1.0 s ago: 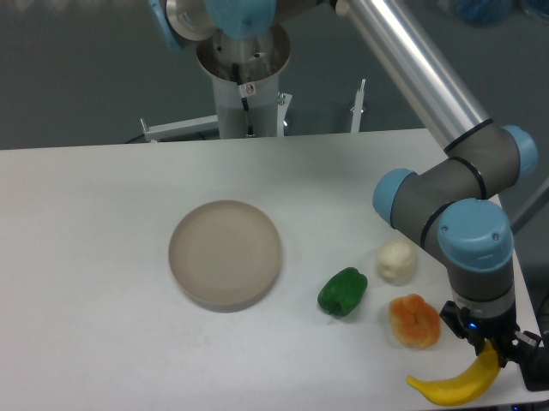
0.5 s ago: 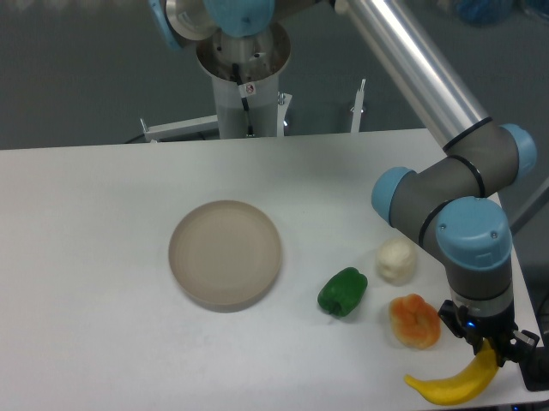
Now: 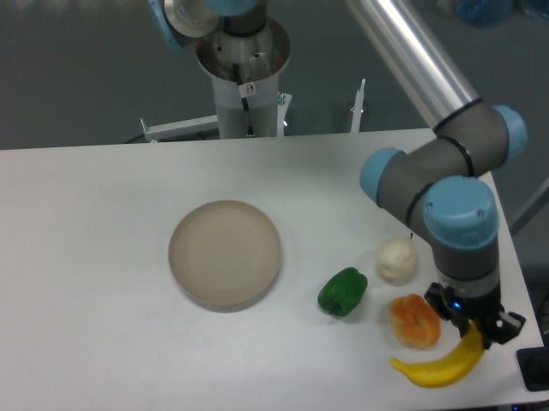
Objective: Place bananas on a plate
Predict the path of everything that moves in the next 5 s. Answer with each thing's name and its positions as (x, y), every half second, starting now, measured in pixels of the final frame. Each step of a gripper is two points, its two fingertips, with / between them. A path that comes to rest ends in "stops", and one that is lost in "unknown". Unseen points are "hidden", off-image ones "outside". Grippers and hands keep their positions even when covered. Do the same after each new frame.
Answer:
yellow banana: (445, 363) (392, 324) (335, 292) (275, 269) (236, 259) (218, 260) (216, 263) (215, 265) (218, 262) stops
gripper: (488, 345)/(473, 338) (439, 298)/(425, 293) (363, 264)/(350, 261) (295, 236)/(283, 233) (262, 235)/(251, 232) (244, 237)/(233, 234) (242, 241)/(231, 237) (241, 244)/(230, 240) (260, 250)/(218, 237) (303, 255)/(256, 246) (363, 257)/(313, 247)

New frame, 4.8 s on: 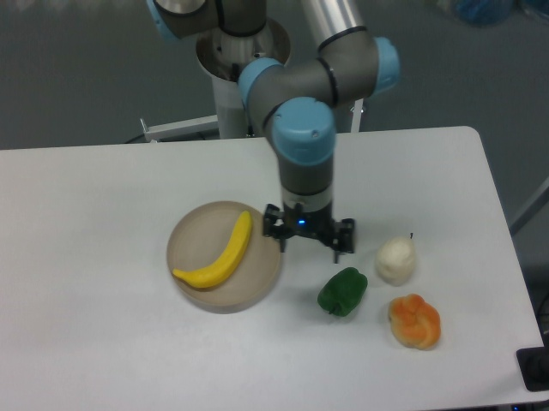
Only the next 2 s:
gripper: (334, 258)/(285, 247) (394, 263)/(342, 252) (442, 274)/(388, 259) (475, 273)/(420, 255) (485, 298)/(430, 277)

